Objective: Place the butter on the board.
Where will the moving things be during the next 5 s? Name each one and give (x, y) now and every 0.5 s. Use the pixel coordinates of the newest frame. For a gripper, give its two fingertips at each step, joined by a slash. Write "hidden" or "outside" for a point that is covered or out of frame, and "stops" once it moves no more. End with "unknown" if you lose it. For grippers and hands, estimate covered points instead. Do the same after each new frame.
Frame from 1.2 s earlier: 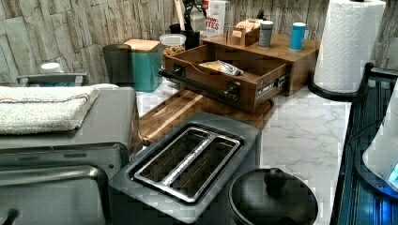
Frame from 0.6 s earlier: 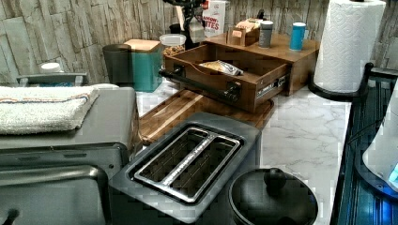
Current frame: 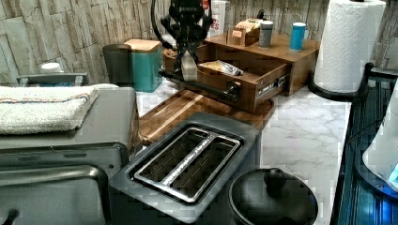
stick of butter: (189, 67) (202, 102) hidden hidden hidden hidden hidden hidden hidden hidden hidden
black two-finger gripper: (180, 65)/(197, 63) (193, 101)/(210, 99) (203, 118)/(219, 117) (195, 120)/(223, 118) (185, 120)/(225, 118) stops

